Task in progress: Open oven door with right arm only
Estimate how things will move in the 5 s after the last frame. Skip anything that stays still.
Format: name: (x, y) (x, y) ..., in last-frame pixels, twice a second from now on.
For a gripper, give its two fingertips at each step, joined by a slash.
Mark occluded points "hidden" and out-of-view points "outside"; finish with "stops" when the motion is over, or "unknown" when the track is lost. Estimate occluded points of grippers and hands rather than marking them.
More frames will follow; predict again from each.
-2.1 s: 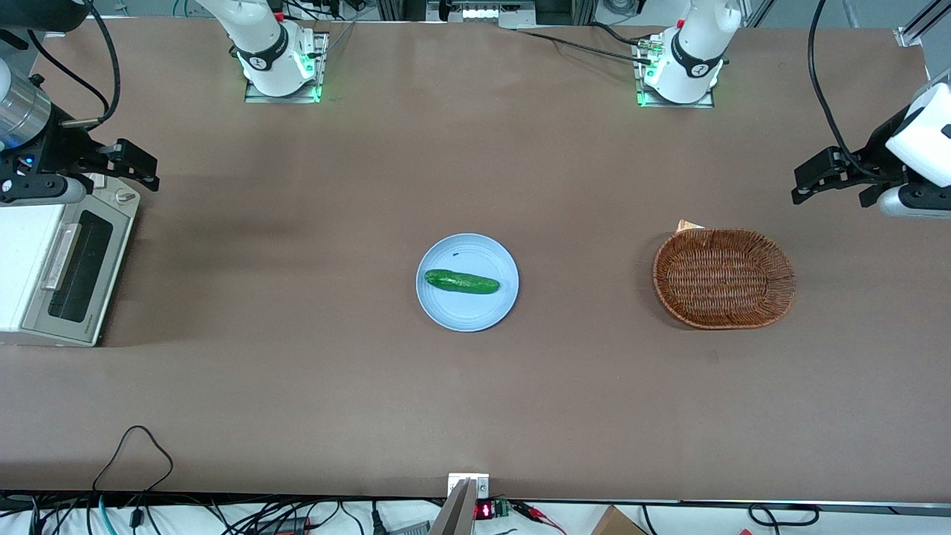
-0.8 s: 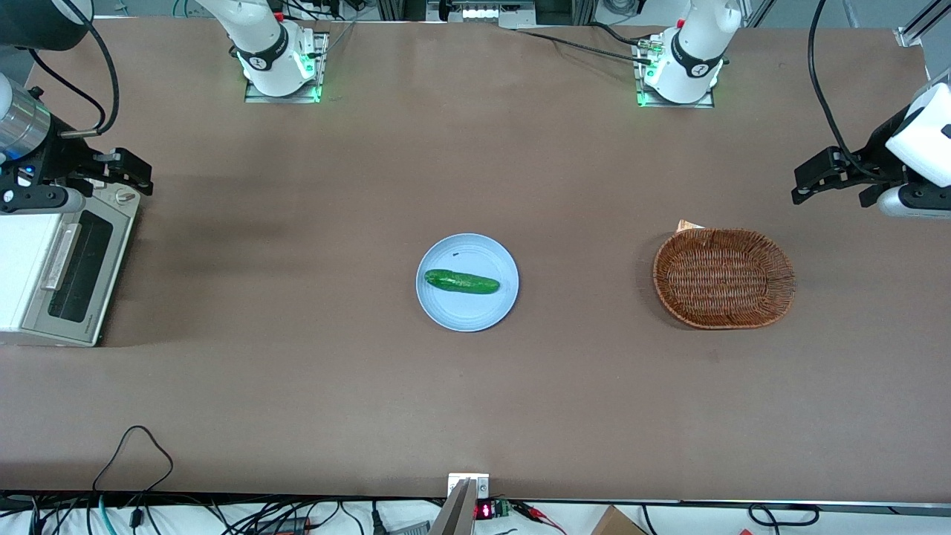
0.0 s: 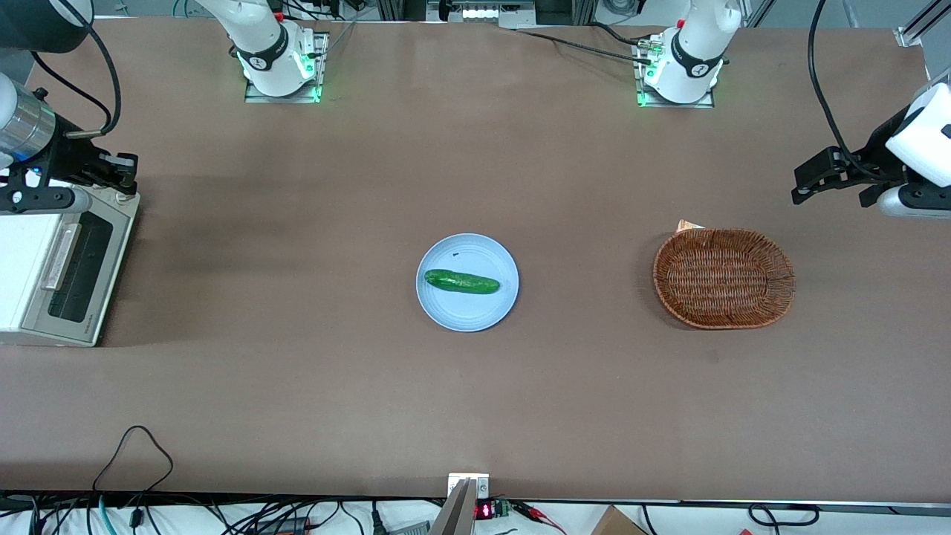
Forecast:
left gripper: (134, 195)/(135, 181) (119, 202)/(124, 193) (104, 232)/(109, 221) (83, 263)/(87, 250) (70, 273)/(72, 262) (65, 270)/(61, 264) stops

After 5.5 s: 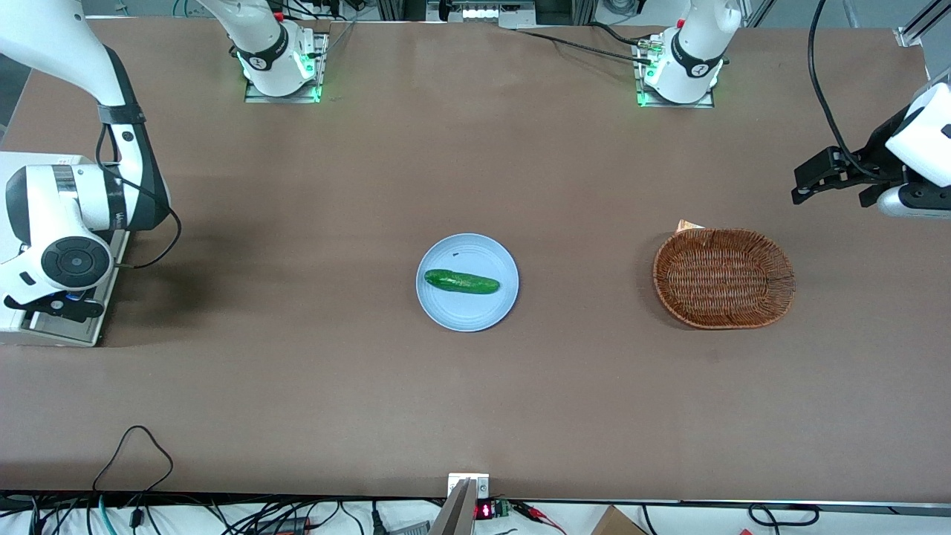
toaster oven door: (80, 269) (84, 269) (89, 269) (96, 270) (102, 270) (109, 271) (116, 272) (124, 274) (132, 275) (136, 277) (140, 278)
left gripper: (68, 265)/(59, 262) (75, 265)/(66, 262) (85, 265)/(76, 262) (98, 266)/(89, 263) (110, 267)/(101, 264) (124, 269)/(115, 266) (138, 272)/(129, 269) (152, 274)/(143, 271) (165, 277)/(156, 274) (175, 279)/(166, 276) (184, 281)/(175, 278)

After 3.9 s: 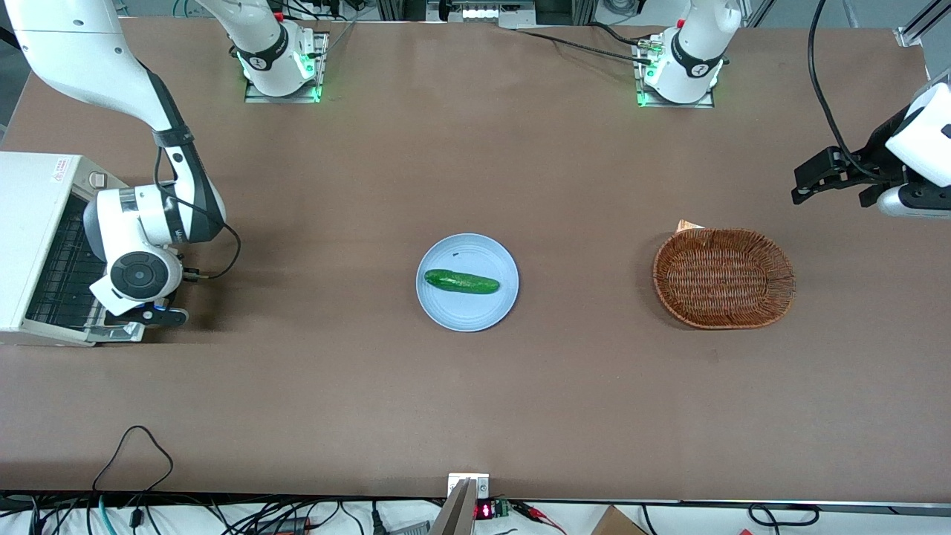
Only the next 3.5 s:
left gripper: (163, 276)/(155, 273) (173, 279)/(164, 276) (183, 281)/(174, 278) (193, 283)/(184, 280) (205, 284)/(196, 280) (204, 271)/(198, 265) (182, 226)/(183, 213) (156, 175)/(156, 160)

